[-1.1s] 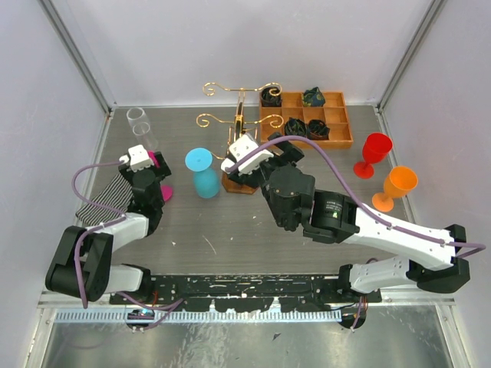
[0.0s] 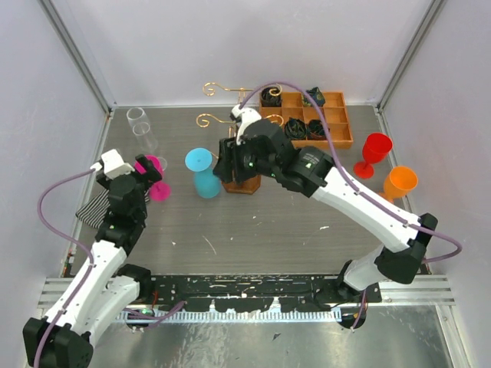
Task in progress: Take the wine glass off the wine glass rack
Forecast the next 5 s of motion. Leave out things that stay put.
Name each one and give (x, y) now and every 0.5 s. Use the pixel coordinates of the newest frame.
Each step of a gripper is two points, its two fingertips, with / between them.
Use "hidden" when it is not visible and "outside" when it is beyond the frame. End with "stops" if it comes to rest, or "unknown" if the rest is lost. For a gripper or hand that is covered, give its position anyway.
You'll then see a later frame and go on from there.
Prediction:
blue plastic wine glass: (203, 173) (203, 173) (204, 170) (205, 167) (204, 163) (208, 163) (217, 166) (234, 186) (256, 204) (278, 202) (281, 204)
robot's left gripper: (124, 172)/(149, 160) (127, 171)/(151, 159) (131, 173)/(154, 163) (132, 168)/(156, 158) (135, 169)/(158, 159) (135, 171)/(159, 161) (135, 167)/(160, 157) (136, 168)/(161, 158) (136, 170)/(160, 160) (123, 173)/(148, 161) (112, 174)/(138, 161)
robot's right gripper: (215, 172)/(230, 167) (204, 179)/(218, 180) (200, 167)/(212, 170) (204, 158)/(204, 158) (204, 152)/(204, 152) (204, 145)/(204, 145) (219, 152)/(219, 152) (233, 175)/(233, 175) (235, 215)/(235, 215) (253, 220)/(253, 220) (262, 225)/(262, 225)

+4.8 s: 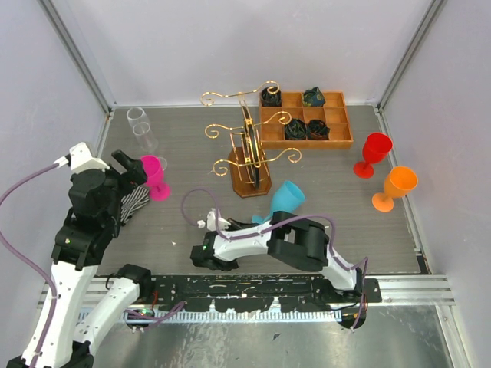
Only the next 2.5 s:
blue plastic wine glass: (282, 204) (280, 205) (270, 212) (268, 214) (267, 216) (265, 218)
robot's left gripper: (113, 174)/(139, 160) (112, 176)/(139, 162) (109, 173)/(136, 159) (109, 173)/(136, 159) (103, 170)/(131, 156) (97, 158)/(129, 146)
robot's right gripper: (259, 224)/(259, 224) (261, 227)/(261, 227) (257, 235)/(259, 232) (252, 239)/(256, 231) (206, 262)/(216, 250) (205, 179)/(229, 169)

